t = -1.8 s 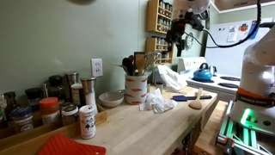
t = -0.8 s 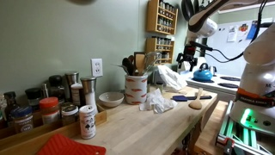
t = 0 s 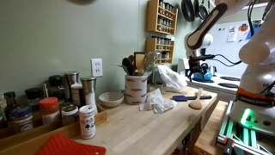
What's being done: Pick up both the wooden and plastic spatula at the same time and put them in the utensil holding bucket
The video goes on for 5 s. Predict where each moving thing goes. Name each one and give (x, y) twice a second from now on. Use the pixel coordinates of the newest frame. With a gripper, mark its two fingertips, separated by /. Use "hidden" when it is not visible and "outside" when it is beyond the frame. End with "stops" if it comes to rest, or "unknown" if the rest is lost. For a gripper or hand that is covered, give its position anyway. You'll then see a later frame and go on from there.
wooden spatula: (197, 100) (197, 100) (197, 100) (197, 100) (197, 100) (199, 101) (200, 98) (194, 92) (188, 91) (186, 95) (186, 95)
gripper: (203, 80)/(191, 82) (206, 88)/(193, 90) (202, 90)/(190, 90) (205, 91)/(192, 91) (205, 93)/(193, 93) (202, 94)/(196, 94) (201, 93)/(197, 93) (200, 88)/(196, 88) (198, 90)/(195, 89) (199, 92)/(196, 92) (202, 92)/(196, 92)

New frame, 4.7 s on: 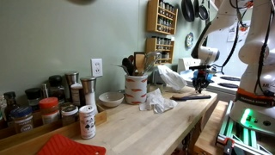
wooden spatula: (186, 95) (186, 96) (186, 96) (186, 96) (186, 96) (186, 96) (186, 96) (186, 95) (184, 95) (182, 94) (181, 94)
blue plastic spatula: (190, 98) (190, 98) (190, 98) (190, 98) (190, 98) (190, 98) (190, 98) (190, 98) (187, 96) (182, 95) (181, 95)
gripper: (200, 93)/(197, 93) (203, 91)/(194, 91) (202, 90)/(190, 90) (197, 92)/(185, 90) (194, 95)/(182, 93) (191, 97)/(179, 94) (191, 97)/(179, 94) (192, 98)/(180, 95) (187, 98)/(179, 96) (184, 97)/(178, 95) (185, 96)/(176, 93)

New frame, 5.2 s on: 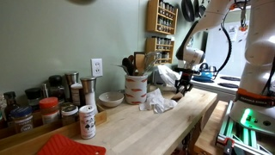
wooden spatula: (180, 93) (179, 90) (177, 87) (176, 78) (174, 73) (173, 68) (172, 57) (166, 51) (160, 50) stops
blue plastic spatula: (181, 95) (178, 91) (177, 88) (175, 78) (172, 73) (171, 68) (170, 57) (164, 52) (158, 52) stops
gripper: (183, 96)/(177, 94) (181, 95)/(179, 94) (181, 92)/(179, 92) (179, 83)/(177, 83) (177, 80)/(175, 80) (174, 75)/(172, 75) (175, 64)/(173, 64) (169, 59)/(167, 59) (161, 59)/(159, 58) (161, 59)/(159, 58) (162, 55)/(160, 54)

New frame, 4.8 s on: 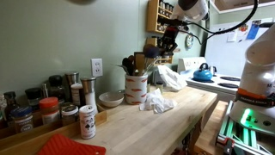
wooden spatula: (159, 50) (157, 49) (150, 53) (146, 57) (142, 62) stops
blue plastic spatula: (156, 52) (157, 50) (153, 52) (148, 56) (145, 62) (144, 64) stops
gripper: (162, 58)/(160, 57) (164, 51)/(162, 51) (159, 51)/(157, 50) (155, 52)/(153, 52) (155, 53)/(153, 53) (154, 53)/(152, 53) (152, 55)/(148, 55) (149, 54)/(146, 53) (152, 49)/(143, 48) (154, 36)/(140, 35) (166, 27)/(150, 27)

